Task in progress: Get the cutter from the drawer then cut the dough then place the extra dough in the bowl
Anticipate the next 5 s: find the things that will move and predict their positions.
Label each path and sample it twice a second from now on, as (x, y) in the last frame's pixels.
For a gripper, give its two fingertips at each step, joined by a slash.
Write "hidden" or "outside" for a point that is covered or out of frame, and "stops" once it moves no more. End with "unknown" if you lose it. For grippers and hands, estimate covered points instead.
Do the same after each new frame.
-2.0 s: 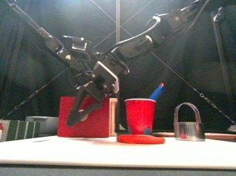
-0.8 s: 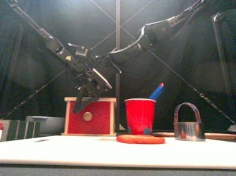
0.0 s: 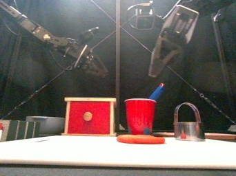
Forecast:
round metal cutter with handle: (189, 123) (189, 123) (189, 123) (186, 120) (166, 112) (143, 110) (141, 113) (141, 115) (140, 114) (138, 116) (138, 117)
left gripper: (107, 73)/(104, 77) (97, 46)/(94, 53) (95, 50)/(92, 58) (93, 54)/(91, 61) (91, 57)/(89, 63) (89, 61)/(87, 67) (87, 63)/(85, 69) stops
right gripper: (153, 76)/(150, 75) (195, 95)/(181, 101) (193, 107)/(178, 108) (186, 109)/(177, 108) (163, 102)/(162, 101) (140, 98)/(140, 97) (139, 101)/(138, 100) (137, 102)/(137, 101) (136, 102)/(137, 100) (136, 103)/(136, 102) (136, 105)/(136, 104)

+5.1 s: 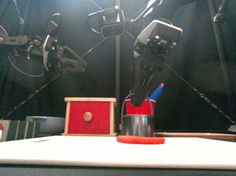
round metal cutter with handle: (138, 117) (138, 117) (138, 117) (138, 117) (138, 117) (138, 117) (138, 117) (138, 117) (138, 118) (138, 122) (137, 122)
left gripper: (87, 64)/(84, 70) (90, 52)/(90, 60) (105, 61)/(107, 72) (125, 78)/(122, 91) (135, 98)/(128, 106) (135, 104)/(128, 109) (136, 106)/(131, 110) (136, 110)/(132, 112) (135, 112)/(131, 114) (136, 119)/(132, 120) (136, 119)/(132, 120)
right gripper: (136, 106)/(136, 104) (131, 85)/(127, 84) (155, 80)/(151, 77) (151, 94)/(148, 91) (147, 101)/(144, 99) (143, 107)/(140, 105) (140, 110)/(138, 108) (141, 113)/(138, 111) (142, 115)/(140, 113) (141, 121)/(139, 119) (141, 121)/(138, 119)

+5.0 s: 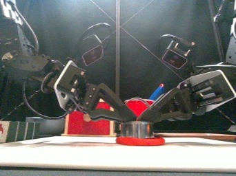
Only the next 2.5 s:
left gripper: (136, 119)/(132, 120) (138, 116)/(132, 118) (139, 100)/(132, 105) (131, 80)/(127, 88) (115, 101)/(113, 103) (118, 121)/(116, 123)
right gripper: (141, 121)/(138, 119) (143, 118)/(140, 116) (140, 111)/(136, 108) (134, 103)/(131, 99) (139, 102)/(135, 99) (135, 101)/(132, 98)

